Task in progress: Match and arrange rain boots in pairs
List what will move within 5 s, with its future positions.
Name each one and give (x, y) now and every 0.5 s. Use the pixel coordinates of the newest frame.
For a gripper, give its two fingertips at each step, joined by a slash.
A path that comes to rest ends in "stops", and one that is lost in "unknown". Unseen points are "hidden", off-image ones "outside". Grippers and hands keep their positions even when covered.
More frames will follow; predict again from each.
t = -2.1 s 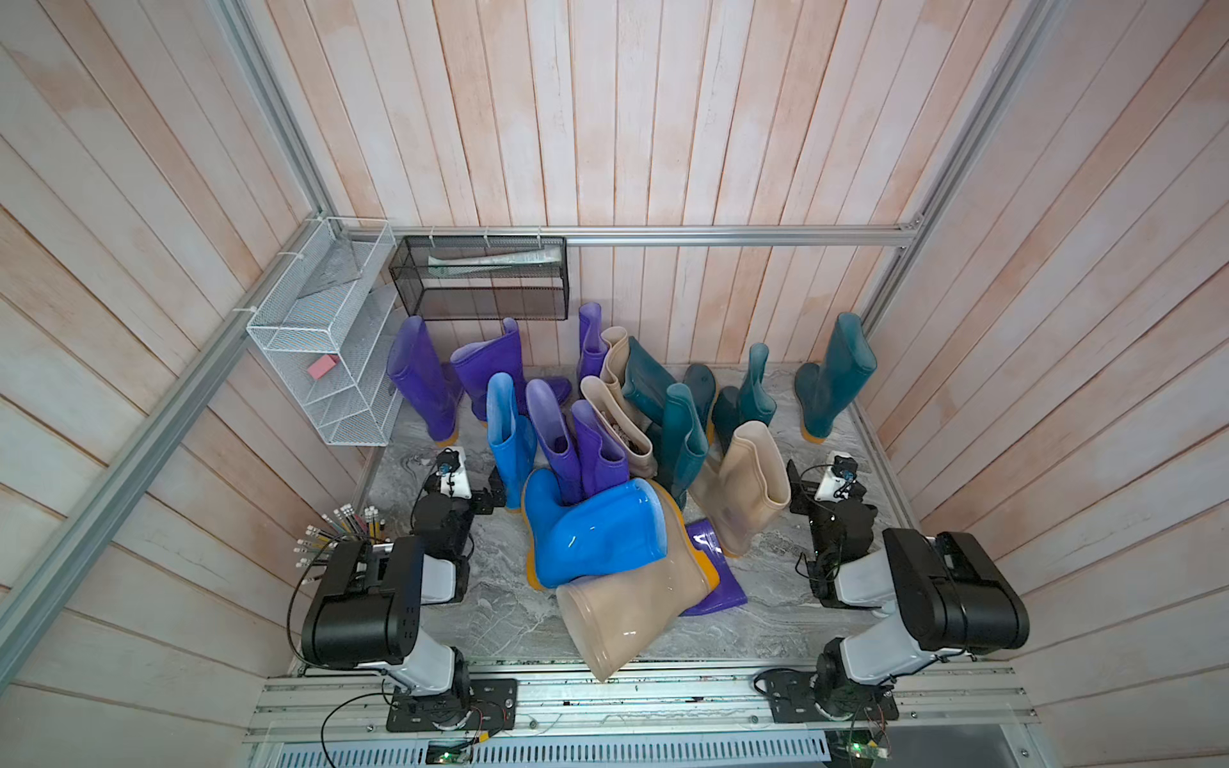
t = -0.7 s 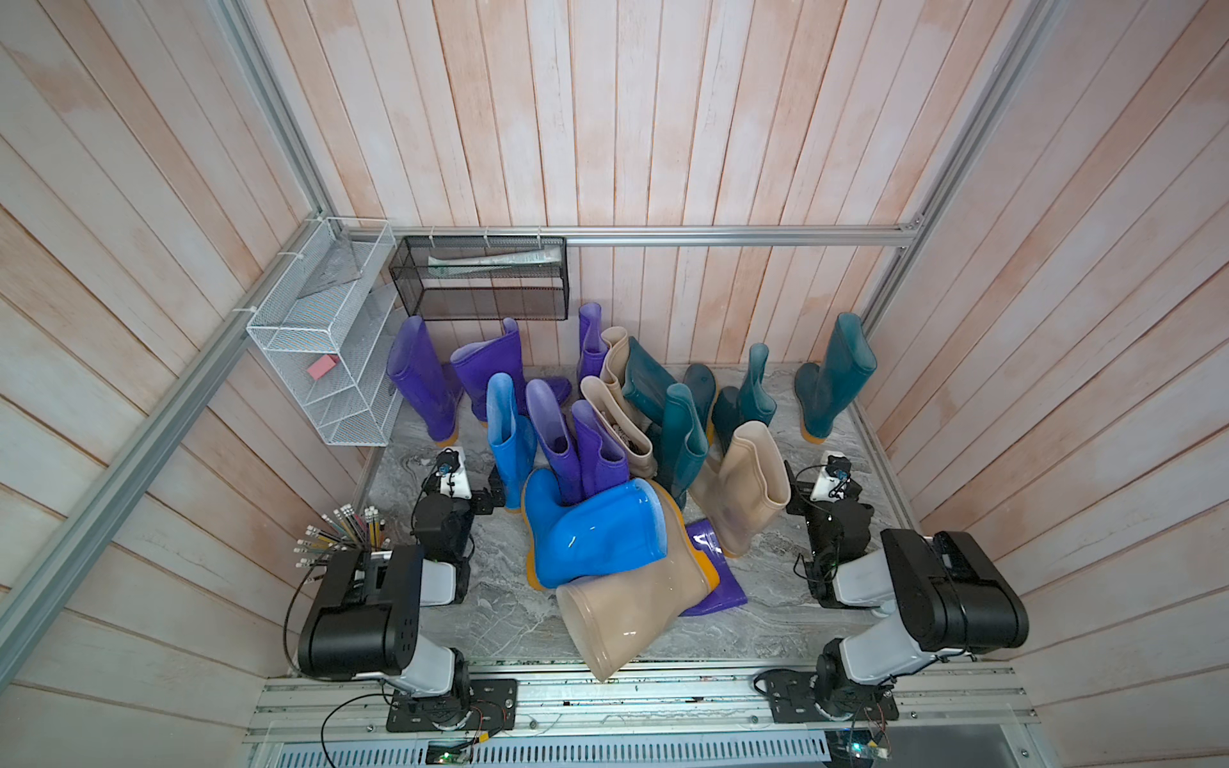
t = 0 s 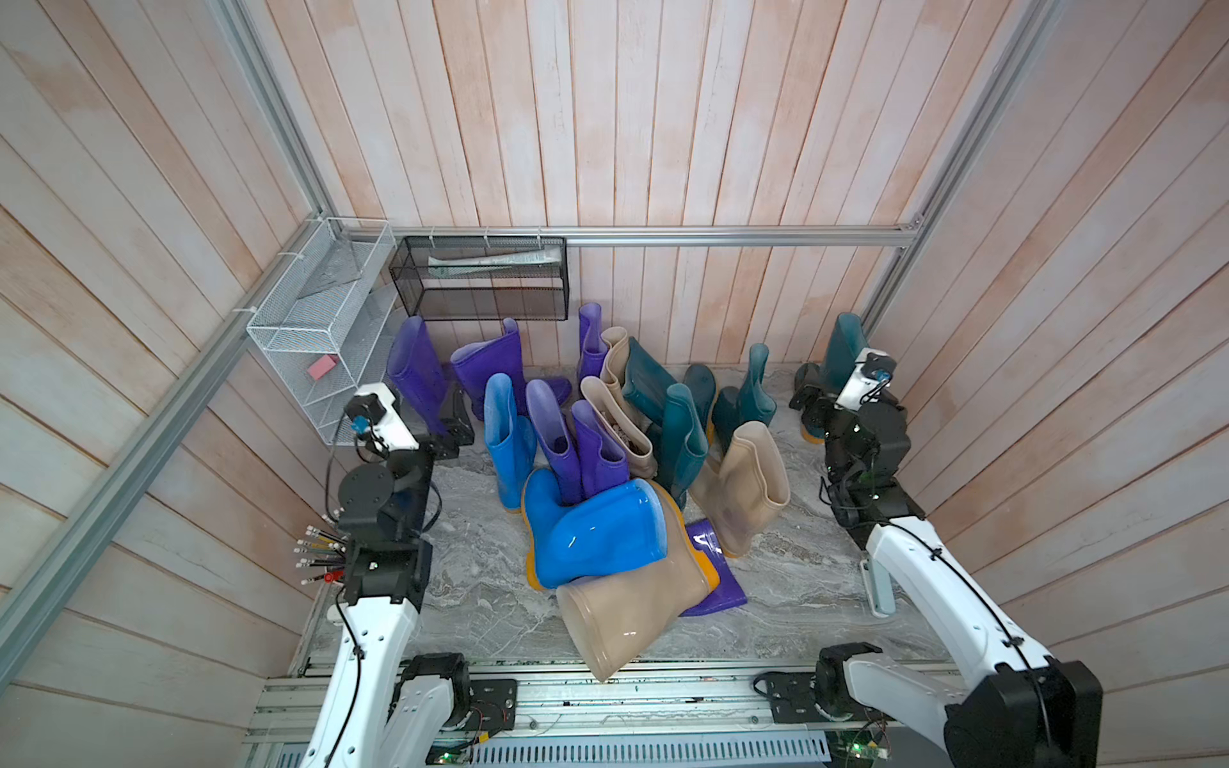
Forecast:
teal rain boot: (743, 403) (743, 403) (743, 403) (743, 403) (768, 388) (783, 385) (795, 382) stops
robot's left gripper: (398, 391)/(456, 384) (444, 382)/(464, 359) (531, 342)/(564, 332) (524, 368)/(561, 361) (519, 369)/(558, 362) (519, 371)/(558, 364) (521, 372)/(560, 365) (523, 373)/(562, 366) (539, 377)/(574, 372) (562, 380)/(595, 377) (566, 379)/(599, 377)
robot's right gripper: (809, 366)/(865, 379) (845, 365)/(878, 380) (770, 358)/(805, 364) (752, 374)/(763, 375) (783, 344)/(785, 344) (818, 342)/(820, 342) (826, 337)/(828, 337) (816, 326)/(846, 324) (789, 322)/(829, 320) (737, 427)/(779, 423) (770, 448)/(771, 448)

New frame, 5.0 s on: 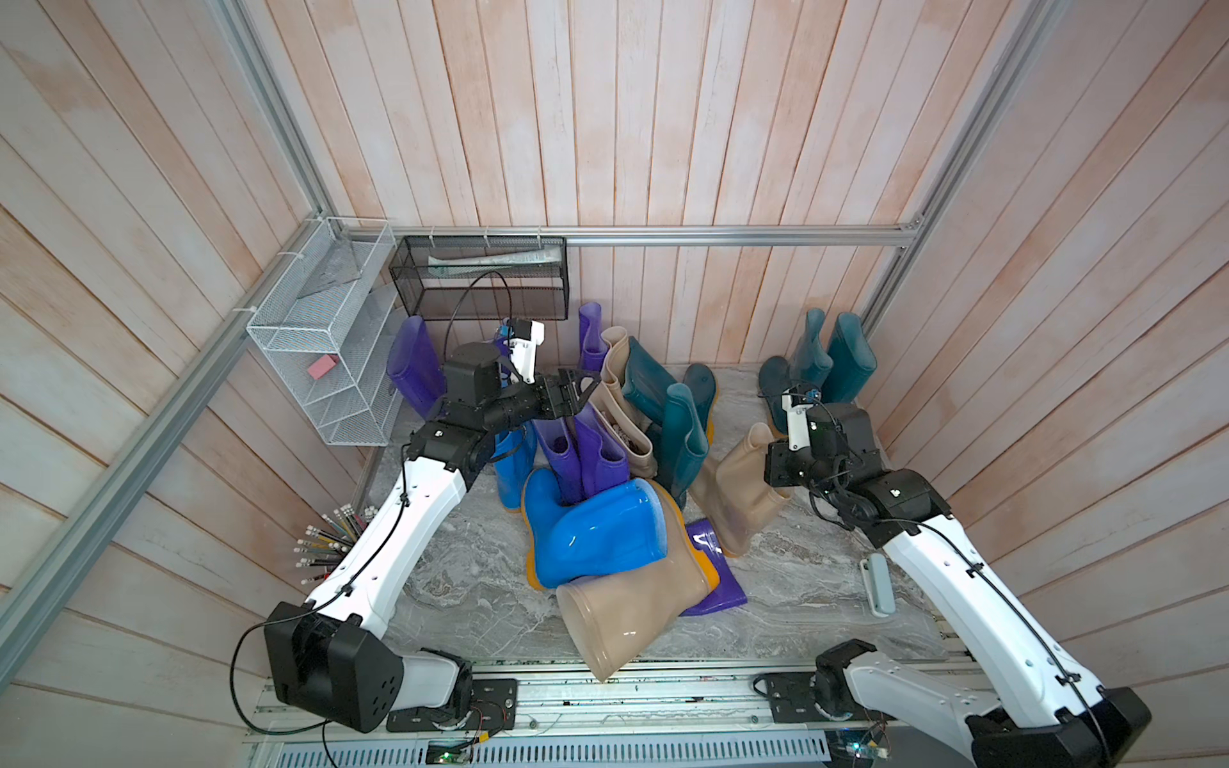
beige rain boot: (741, 488) (782, 498) (816, 507) (826, 505) (826, 507) (826, 507) (822, 507) (837, 500) (853, 493) stops
robot's left gripper: (566, 379)/(599, 377) (566, 379)/(599, 377) (566, 377)/(599, 376) (566, 377)/(599, 376) (569, 378)/(601, 377) (569, 378)/(601, 377) (569, 378)/(601, 377) (569, 378)/(601, 377) (569, 378)/(601, 377) (569, 377)/(601, 377) (512, 377)/(554, 364)
robot's right gripper: (770, 448)/(771, 448) (795, 445)/(797, 445) (823, 441)/(858, 446) (844, 439)/(907, 453) (841, 468)/(904, 485) (837, 467)/(891, 485) (852, 472)/(854, 473) (870, 463)/(872, 464) (866, 450)/(886, 459) (872, 417)/(912, 435) (694, 447)/(730, 440)

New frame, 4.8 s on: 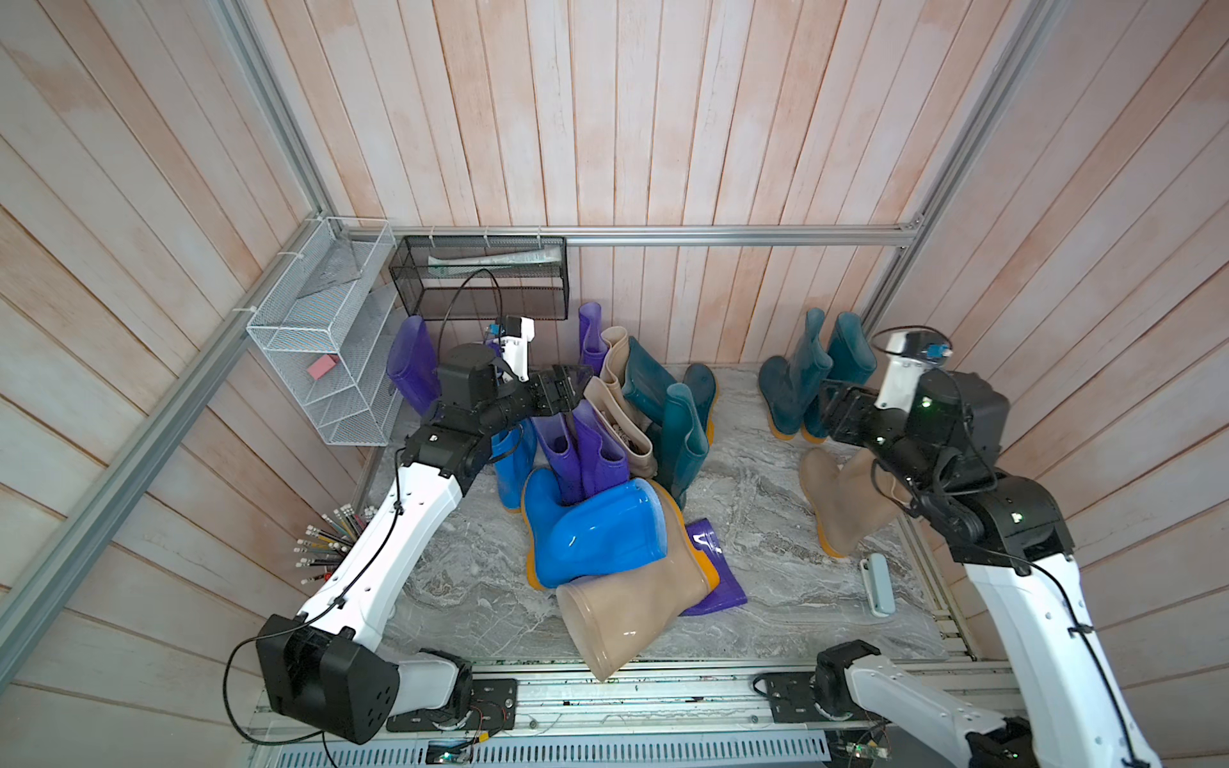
beige rain boot: (638, 591) (638, 591) (641, 589) (654, 583) (693, 568) (753, 547) (762, 539) (778, 525) (785, 518) stops
robot's left gripper: (555, 374)/(591, 370) (483, 382)/(523, 362) (476, 379)/(517, 358) (477, 379)/(517, 358) (478, 378)/(517, 358) (504, 376)/(545, 364) (505, 373)/(546, 362) (514, 375)/(554, 365) (518, 376)/(558, 366) (531, 380)/(569, 372) (541, 378)/(578, 373)
robot's right gripper: (820, 384)/(856, 392) (605, 555)/(645, 530) (555, 612)/(595, 579) (624, 594)/(626, 593) (729, 556)/(730, 556) (793, 498)/(794, 498) (814, 498)/(816, 499) (811, 473)/(813, 474) (812, 475)/(814, 475) (789, 461)/(835, 466) (779, 457)/(833, 457)

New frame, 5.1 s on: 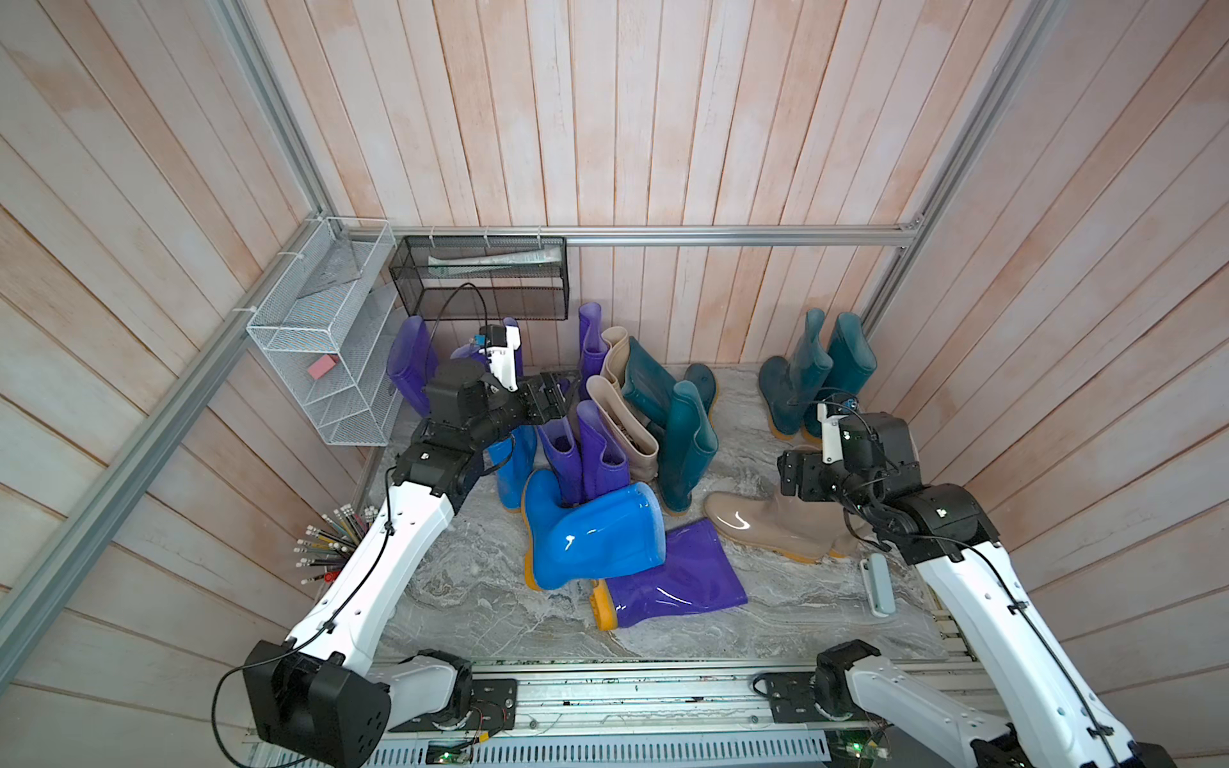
beige rain boot: (787, 518) (787, 513) (777, 491) (773, 482) (772, 481) (778, 488) (789, 489) (801, 488) (812, 488) stops
robot's left gripper: (544, 378)/(580, 375) (548, 380)/(583, 377) (550, 380)/(585, 377) (551, 380)/(586, 378) (596, 387)/(618, 391) (645, 422)/(664, 434) (644, 421)/(664, 434) (644, 421)/(664, 434) (627, 409)/(655, 423) (528, 370)/(572, 365) (526, 371)/(570, 366)
robot's right gripper: (780, 461)/(834, 461) (801, 465)/(803, 465) (811, 452)/(813, 453) (778, 416)/(822, 427) (769, 448)/(821, 453) (801, 453)/(803, 453) (833, 455)/(835, 455) (834, 449)/(848, 454) (818, 391)/(850, 398) (673, 354)/(707, 352) (669, 323)/(684, 322)

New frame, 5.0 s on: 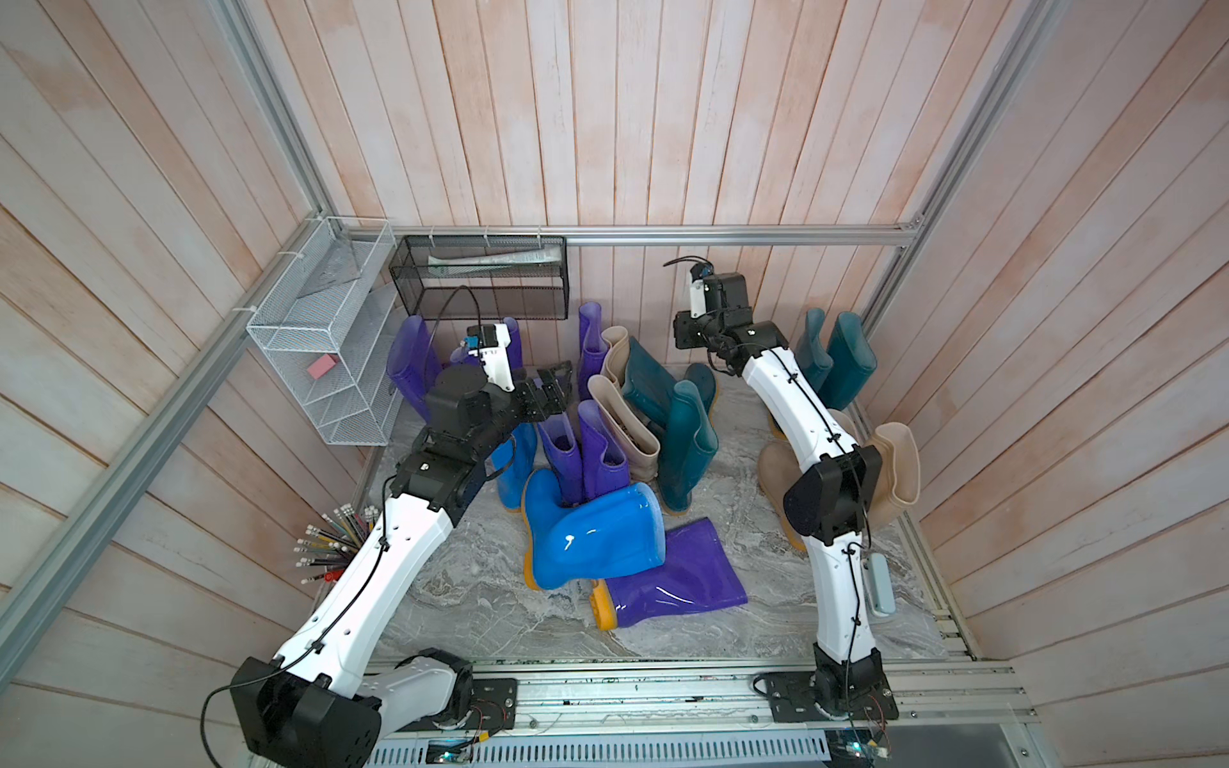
teal rain boot: (663, 388) (663, 388) (664, 388) (669, 391) (694, 385) (727, 383) (740, 388) (741, 389) (743, 390) (752, 382) (758, 379)
robot's left gripper: (526, 371)/(570, 366) (532, 374)/(575, 369) (539, 376)/(580, 372) (541, 377)/(582, 374) (543, 377)/(583, 374) (544, 377)/(584, 374) (549, 378)/(588, 375) stops
robot's right gripper: (671, 324)/(686, 322) (636, 374)/(658, 367) (628, 375)/(657, 367) (617, 378)/(642, 371) (680, 356)/(682, 356) (736, 362)/(738, 362) (761, 363)/(778, 365) (750, 337)/(785, 342) (751, 355)/(756, 356) (769, 342)/(771, 342) (760, 338)/(784, 339)

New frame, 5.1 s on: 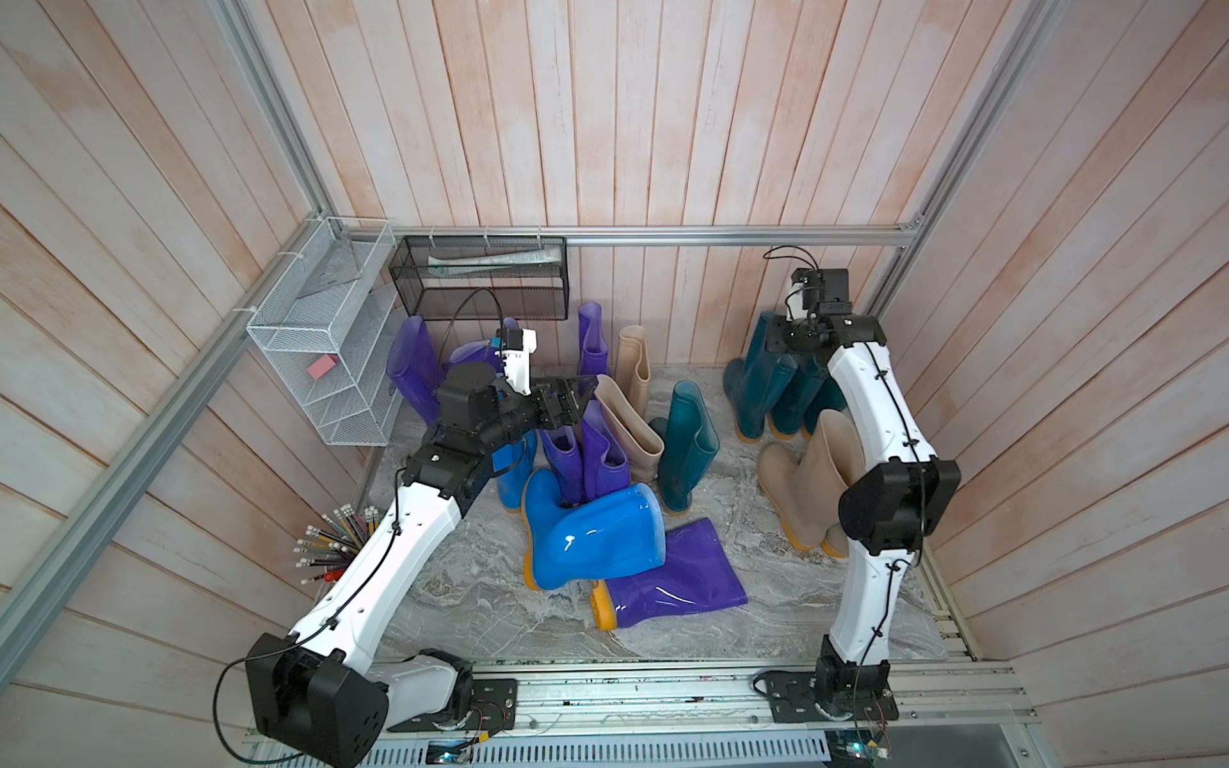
teal rain boot: (686, 444) (686, 444) (686, 444) (716, 401) (722, 394) (724, 382) (724, 382) (721, 390) stops
robot's left gripper: (560, 381)/(597, 381) (588, 392)/(620, 396) (588, 391)/(621, 396) (586, 390)/(619, 395) stops
robot's right gripper: (763, 334)/(789, 335) (699, 375)/(737, 368) (687, 420)/(693, 419) (724, 374)/(727, 374) (740, 359)/(742, 359) (745, 345)/(747, 345) (739, 343)/(755, 342) (728, 310)/(758, 309) (720, 367)/(753, 366) (733, 375)/(765, 375) (744, 373)/(781, 376)

